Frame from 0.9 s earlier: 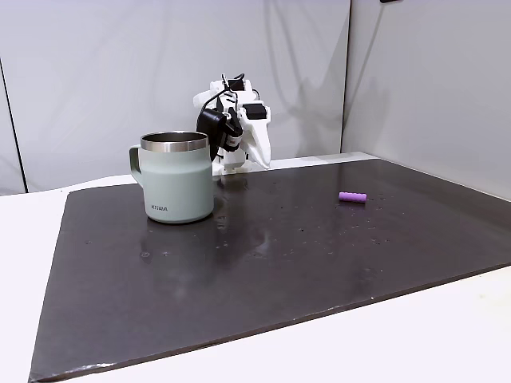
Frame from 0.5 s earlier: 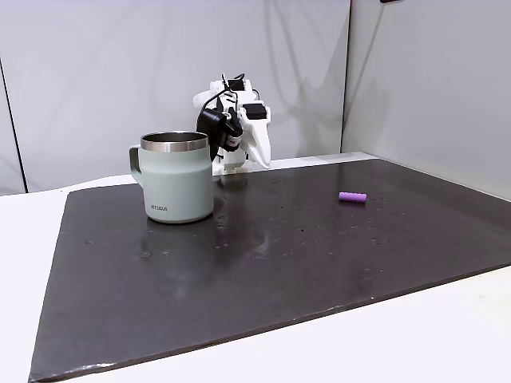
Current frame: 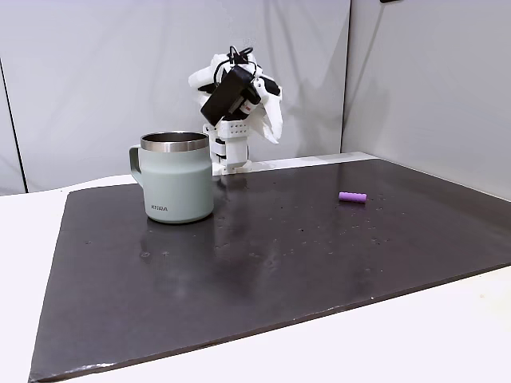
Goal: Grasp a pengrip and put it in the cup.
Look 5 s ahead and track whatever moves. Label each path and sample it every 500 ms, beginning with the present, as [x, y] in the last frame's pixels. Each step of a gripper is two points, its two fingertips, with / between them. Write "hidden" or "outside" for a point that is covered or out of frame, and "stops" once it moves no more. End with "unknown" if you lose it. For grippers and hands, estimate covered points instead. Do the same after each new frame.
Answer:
purple pen grip: [352, 197] [352, 197] [352, 197] [352, 197] [352, 197] [352, 197] [352, 197] [352, 197] [352, 197] [352, 197] [334, 179]
white robot gripper: [276, 144]/[279, 140] [300, 165]/[303, 161] [322, 185]/[326, 181] [337, 196]/[341, 192] [343, 199]/[360, 193] [348, 194]/[371, 185] [346, 191]/[368, 182] [339, 191]/[358, 181] [344, 198]/[358, 188] [349, 204]/[357, 195] [332, 185]/[337, 180]

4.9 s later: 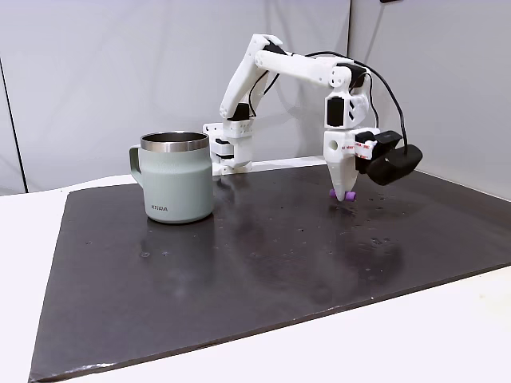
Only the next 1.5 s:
purple pen grip: [343, 195] [300, 116] [224, 87] [179, 109]
white robot gripper: [340, 201]/[346, 196] [298, 122]/[304, 115] [220, 93]/[229, 92] [175, 113]/[184, 113]

